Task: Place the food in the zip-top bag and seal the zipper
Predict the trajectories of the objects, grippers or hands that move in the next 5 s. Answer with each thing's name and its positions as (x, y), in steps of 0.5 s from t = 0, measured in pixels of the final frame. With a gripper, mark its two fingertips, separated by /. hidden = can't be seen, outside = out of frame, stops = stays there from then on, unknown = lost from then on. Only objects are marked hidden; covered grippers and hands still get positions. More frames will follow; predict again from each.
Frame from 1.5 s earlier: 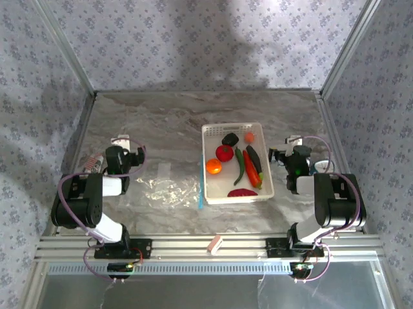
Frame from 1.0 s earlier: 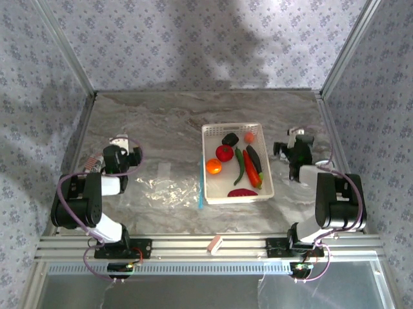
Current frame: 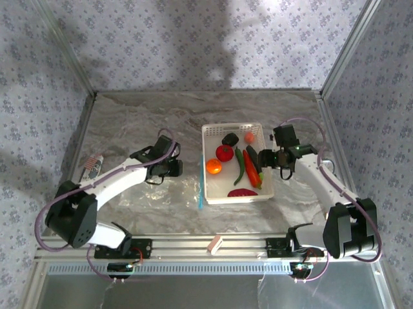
clear zip-top bag with blue zipper: (163, 182) (162, 180) (161, 177) (160, 174) (160, 174) (160, 174) (160, 174) (160, 174) (159, 175) (159, 171) (166, 163)
white plastic basket: (237, 163) (237, 163) (237, 163) (237, 163) (243, 163) (248, 162) stops
red tomato: (225, 153) (225, 153) (225, 153) (225, 153) (230, 153) (234, 153) stops
orange: (214, 166) (214, 166) (214, 166) (214, 166) (219, 166) (224, 167) stops
green chili pepper: (241, 165) (241, 165) (241, 165) (241, 165) (246, 165) (250, 165) stops
dark avocado: (230, 140) (230, 140) (230, 140) (230, 140) (234, 139) (237, 139) (239, 139) (239, 139) (239, 139) (239, 139) hidden
red-orange carrot: (252, 169) (252, 169) (252, 169) (252, 169) (258, 168) (263, 167) stops
dark eggplant: (256, 161) (256, 161) (256, 161) (256, 161) (261, 160) (265, 159) stops
purple sweet potato: (243, 193) (243, 193) (243, 193) (243, 193) (249, 192) (255, 192) stops
small peach-coloured egg: (249, 137) (249, 137) (249, 137) (249, 137) (254, 136) (256, 136) (262, 137) (257, 136) stops
robot's left gripper: (170, 168)/(179, 168) (165, 172)/(172, 171) (161, 159)/(168, 159) (160, 148)/(166, 147) (171, 146)/(179, 146) (182, 160)/(190, 160) (188, 166)/(197, 167) (190, 167)/(199, 168) (193, 168)/(196, 168) (189, 158)/(189, 158) (192, 145)/(192, 145)
robot's right gripper: (262, 161)/(276, 162) (261, 162)/(275, 163) (262, 162)/(277, 163) (266, 161)/(276, 163) (272, 159)/(278, 160) (276, 162)/(281, 163) (275, 161)/(287, 165) (275, 160)/(287, 163) (274, 159)/(286, 163) (266, 155)/(276, 157) (217, 157)/(222, 156)

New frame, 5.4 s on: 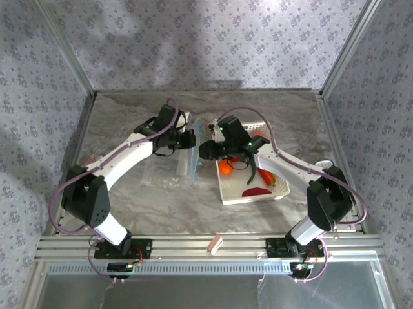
clear zip-top bag with blue zipper: (171, 158) (173, 158) (175, 157) (178, 154) (178, 154) (180, 153) (181, 147) (182, 152) (183, 149) (181, 145) (181, 145)
robot's left gripper: (194, 142)/(194, 142) (194, 141)/(195, 141) (193, 142)/(193, 142) (187, 145)/(191, 145) (187, 146)/(191, 146) (184, 147)/(184, 147) (168, 131)/(168, 131) (180, 142)/(181, 142) (186, 138)/(186, 138) (189, 135)/(189, 135) (190, 136)/(191, 136)
robot's right gripper: (200, 153)/(205, 153) (196, 151)/(200, 151) (197, 150)/(197, 150) (197, 149)/(197, 149) (194, 150)/(194, 150) (196, 149)/(196, 149) (215, 145)/(215, 145) (213, 147)/(213, 147) (210, 147)/(216, 147) (213, 138)/(226, 138) (231, 149)/(247, 151)

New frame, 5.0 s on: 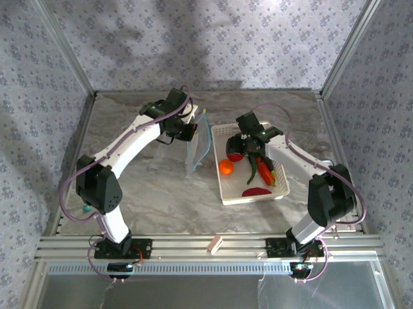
red tomato: (236, 153) (235, 152) (235, 151) (237, 135) (211, 133) (208, 142) (204, 144) (202, 146) (194, 155) (190, 158) (188, 158)
robot's right gripper: (231, 149)/(247, 151) (228, 153)/(246, 156) (231, 150)/(240, 152) (234, 134)/(242, 136) (210, 132)/(217, 134) (205, 144)/(213, 145) (198, 143)/(210, 143) (196, 145)/(210, 145) (194, 147)/(210, 146) (202, 145)/(217, 144) (224, 159)/(240, 159)

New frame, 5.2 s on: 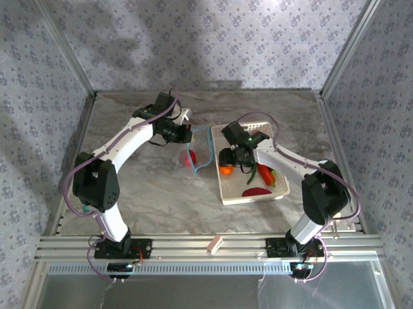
red tomato: (188, 158) (188, 158) (188, 158) (188, 158) (188, 158) (188, 158) (188, 158) (187, 158) (184, 157) (180, 153) (181, 152)
orange: (225, 167) (224, 166) (224, 163) (225, 161) (227, 160) (228, 159) (229, 157) (223, 153) (204, 152) (197, 154) (192, 156)
robot's right gripper: (224, 162)/(240, 162) (223, 163)/(238, 165) (221, 160)/(236, 162) (227, 157)/(242, 160) (226, 158)/(242, 160) (221, 159)/(237, 160) (223, 159)/(235, 160) (218, 146)/(230, 146) (196, 152)/(207, 151) (191, 152)/(205, 150) (192, 150)/(207, 148)

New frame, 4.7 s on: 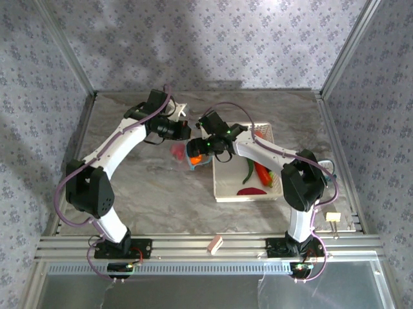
green chili pepper: (249, 164) (249, 164) (249, 164) (249, 164) (249, 164) (247, 160) (238, 154) (223, 158) (211, 160) (205, 151) (202, 143)
robot's right gripper: (190, 152)/(205, 150) (206, 141)/(222, 140) (238, 158)/(250, 157) (242, 168)/(253, 167) (244, 169)/(254, 169) (247, 167)/(249, 167) (242, 149)/(244, 149) (222, 164)/(224, 163) (210, 171)/(212, 171) (207, 155)/(209, 155) (201, 146)/(204, 146)

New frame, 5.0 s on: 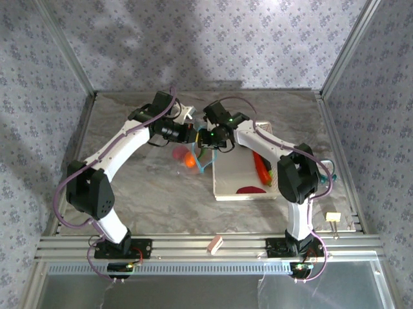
orange: (190, 160) (189, 160) (189, 160) (189, 160) (189, 160) (190, 158) (190, 158) (190, 158) (188, 159) (184, 162) (181, 160)
green chili pepper: (202, 143) (200, 147) (199, 149) (199, 149) (199, 149) (199, 147) (199, 147) (199, 147) (199, 147) (196, 147) (193, 147)
dark avocado: hidden hidden hidden (241, 137) (239, 137) (240, 137) (237, 137) (219, 138) (203, 151) (198, 153) (196, 155)
robot's right gripper: (201, 146)/(204, 146) (202, 142)/(213, 142) (240, 142)/(259, 142) (239, 141)/(258, 141) (237, 140)/(255, 140) (239, 141)/(254, 141) (238, 141)/(252, 140) (214, 139)/(229, 137) (198, 154)/(211, 154) (193, 153)/(210, 153) (210, 144)/(225, 143)

